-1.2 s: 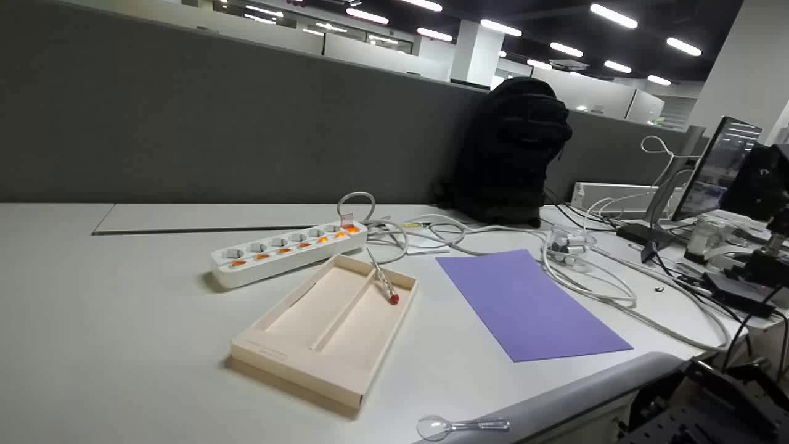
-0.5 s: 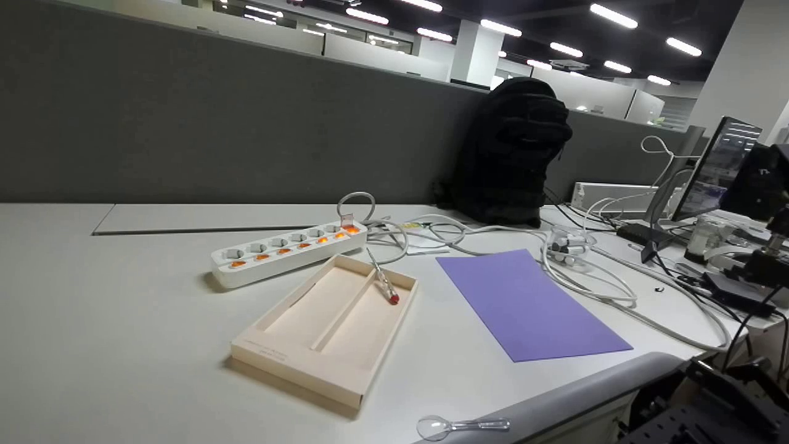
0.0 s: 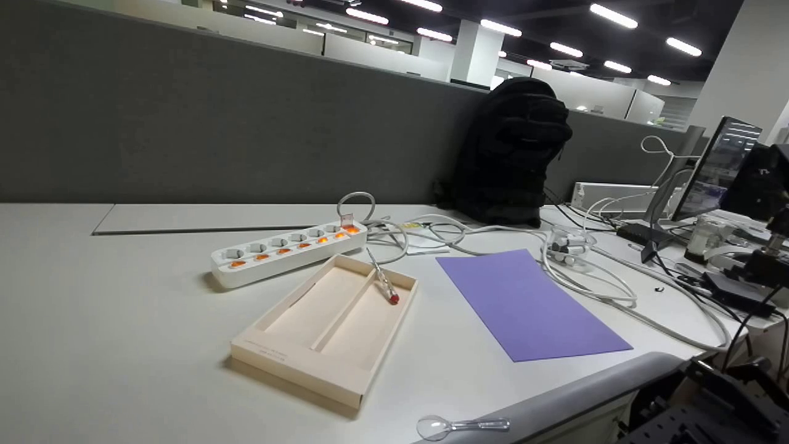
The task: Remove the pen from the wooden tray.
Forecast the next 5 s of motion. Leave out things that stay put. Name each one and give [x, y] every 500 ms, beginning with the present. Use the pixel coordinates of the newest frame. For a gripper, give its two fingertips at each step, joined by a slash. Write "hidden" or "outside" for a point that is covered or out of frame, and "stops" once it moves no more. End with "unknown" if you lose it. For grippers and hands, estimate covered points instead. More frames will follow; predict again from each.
gripper: [676, 18]/outside [611, 62]/[566, 53] [521, 159]/[481, 169] [502, 178]/[462, 190] [479, 197]/[441, 208] [444, 254]/[408, 271] [431, 266]/[395, 282] [410, 266]/[378, 284] [406, 276]/[375, 296] [400, 283]/[372, 301] [389, 290]/[377, 298]

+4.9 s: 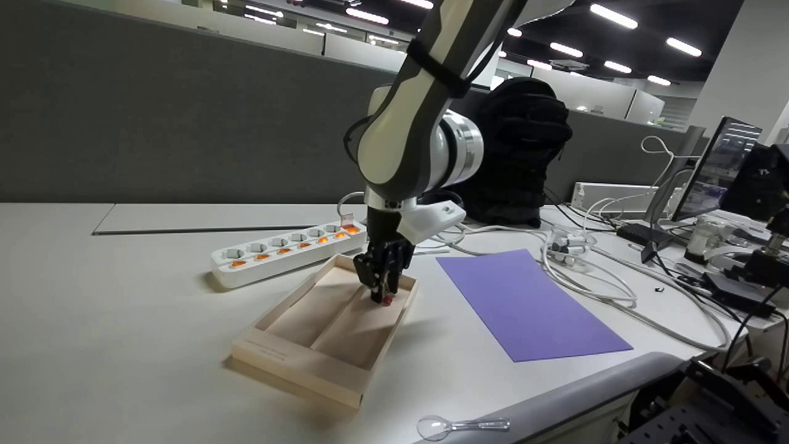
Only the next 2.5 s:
pen with red tip: [381, 279] [380, 249] [432, 241] [488, 234] [505, 257] [491, 275]
gripper: [391, 290]/[376, 300] [384, 264]/[378, 267] [428, 215]/[422, 216] [503, 232]/[496, 232] [510, 271]/[502, 271] [494, 292]/[486, 291]

